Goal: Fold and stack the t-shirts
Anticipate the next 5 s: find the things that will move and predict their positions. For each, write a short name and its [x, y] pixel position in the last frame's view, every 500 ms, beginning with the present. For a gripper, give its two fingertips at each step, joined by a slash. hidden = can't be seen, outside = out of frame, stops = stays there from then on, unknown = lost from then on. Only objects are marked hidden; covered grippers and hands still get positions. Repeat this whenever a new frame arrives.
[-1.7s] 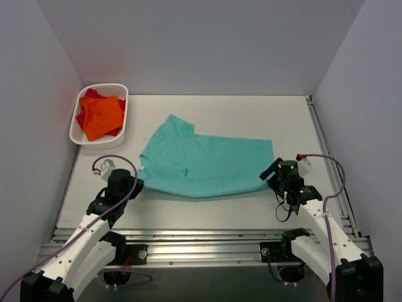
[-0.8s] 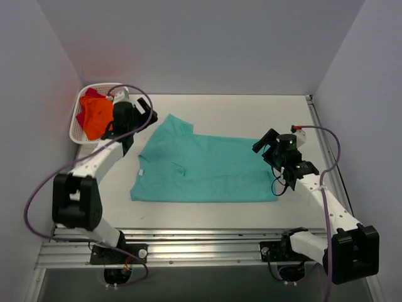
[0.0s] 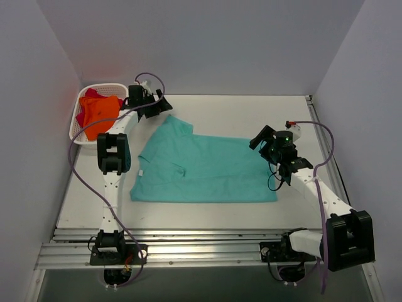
robot's left gripper: [159, 113]/[172, 108] [164, 118]/[176, 113] [170, 120]/[171, 120] [171, 119]/[171, 119] [171, 119]/[171, 119] [171, 119]/[171, 119] [171, 119]/[171, 119] [171, 120]/[171, 120] [167, 122]/[167, 122] [162, 126]/[162, 126] [157, 137]/[157, 137]
robot's right gripper: [252, 141]/[269, 153] [250, 142]/[268, 154] [251, 142]/[268, 154] [254, 145]/[270, 157] [266, 135]/[280, 148] [260, 133]/[269, 142] [262, 139]/[262, 140] [264, 141]/[265, 142] [267, 135]/[267, 136] [270, 133]/[271, 134] [272, 141]/[273, 142]

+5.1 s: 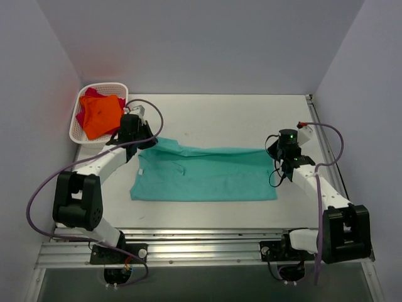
teal t-shirt: [203, 173] [203, 177] [203, 177] [203, 177] [202, 178] [202, 178] [202, 180] [203, 183] [205, 184] stops
robot's left gripper: [157, 141]/[157, 141] [153, 160]/[154, 160] [128, 160]/[147, 152] [136, 147]/[154, 140] [128, 146]/[144, 137] [128, 145]/[144, 136] [128, 146]/[143, 138] [128, 146]/[143, 138] [130, 147]/[145, 140] [143, 164]/[157, 157] [149, 176]/[159, 170]
robot's right gripper: [272, 146]/[273, 147] [271, 165]/[277, 171] [266, 155]/[282, 171] [210, 142]/[211, 142] [174, 155]/[175, 155] [173, 158]/[174, 158] [172, 166]/[173, 166] [184, 182]/[185, 182] [186, 186]/[187, 186] [184, 174]/[204, 174] [211, 150]/[232, 155]

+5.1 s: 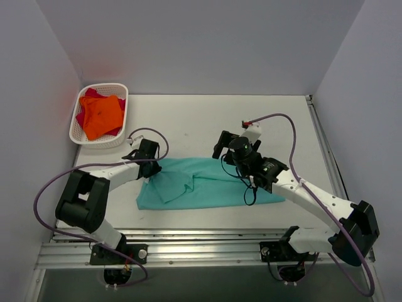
teal t-shirt: [208, 183] [205, 166] [200, 150] [197, 143] stops
robot's left gripper: [153, 172]/[157, 170] [167, 145]/[167, 145] [165, 106]/[180, 102] [150, 89]/[168, 83] [159, 111]/[173, 105] [159, 112]/[172, 107] [160, 112]/[172, 107] [160, 114]/[170, 109] [163, 112]/[166, 111] [163, 110]/[163, 110] [160, 104]/[160, 104]
robot's right gripper: [215, 148]/[236, 152] [227, 143]/[247, 149] [229, 146]/[250, 151] [230, 145]/[250, 151] [231, 144]/[252, 150] [231, 145]/[251, 151] [231, 146]/[250, 151] stops

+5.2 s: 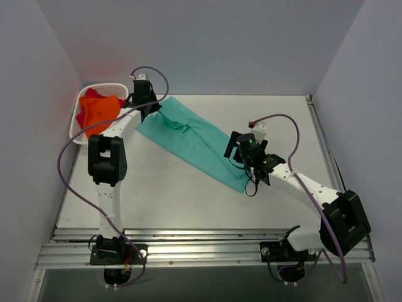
robot's left gripper: [157, 106]/[157, 106] [152, 109]/[152, 109] [146, 135]/[152, 131] [139, 141]/[154, 132] [151, 123]/[151, 123] [151, 110]/[164, 101] [127, 94]/[142, 83] [126, 105]/[141, 94] [125, 109]/[140, 98] [125, 111]/[140, 100] [126, 113]/[140, 102]
robot's right gripper: [229, 149]/[247, 153] [227, 150]/[246, 154] [226, 151]/[245, 156] [226, 151]/[244, 155] [227, 151]/[245, 155] [227, 151]/[246, 155] [227, 162]/[240, 164] [233, 162]/[239, 163] [238, 164]/[239, 164] [254, 162]/[255, 162] [219, 175]/[220, 176]

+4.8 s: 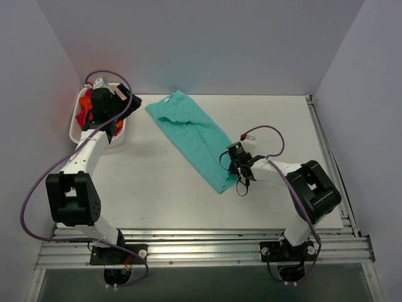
teal t-shirt: [195, 140] [170, 148] [168, 150] [166, 151] [166, 151] [166, 151] [166, 151] [173, 148] [183, 148] stops
robot's left gripper: [126, 110]/[140, 100] [122, 119]/[137, 108] [133, 133]/[151, 125] [130, 162]/[148, 152] [128, 164]/[147, 154] [128, 165]/[147, 155] [128, 165]/[147, 155] [133, 168]/[151, 159] [161, 197]/[180, 192] [164, 208]/[184, 204] [169, 198]/[185, 191]
robot's right gripper: [234, 168]/[235, 168] [178, 190]/[179, 190] [189, 188]/[208, 187] [182, 189]/[197, 188] [162, 187]/[178, 185] [165, 199]/[187, 195] [168, 195]/[174, 194] [185, 188]/[187, 188] [206, 187]/[208, 187] stops

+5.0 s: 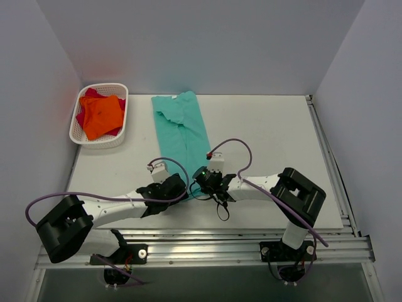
teal t-shirt: [183, 147] [184, 147] [184, 147] [181, 151] [181, 153] [181, 156] [179, 151] [179, 145] [178, 144] [178, 140] [175, 136]
robot's left gripper: [169, 198]/[184, 191] [180, 188]/[181, 188] [174, 191]/[174, 191] [169, 195]/[169, 195] [171, 197]/[171, 197] [183, 192]/[183, 192] [165, 180]/[165, 180] [162, 163]/[162, 163] [160, 147]/[160, 147] [161, 138]/[161, 138] [149, 113]/[162, 102]
robot's right gripper: [206, 184]/[208, 184] [206, 183]/[207, 183] [209, 185]/[210, 185] [210, 184]/[213, 185] [213, 186]/[215, 186] [201, 189]/[202, 189] [203, 172]/[205, 172] [196, 163]/[197, 162] [192, 147]/[193, 147] [198, 141]/[200, 141] [208, 107]/[229, 109]

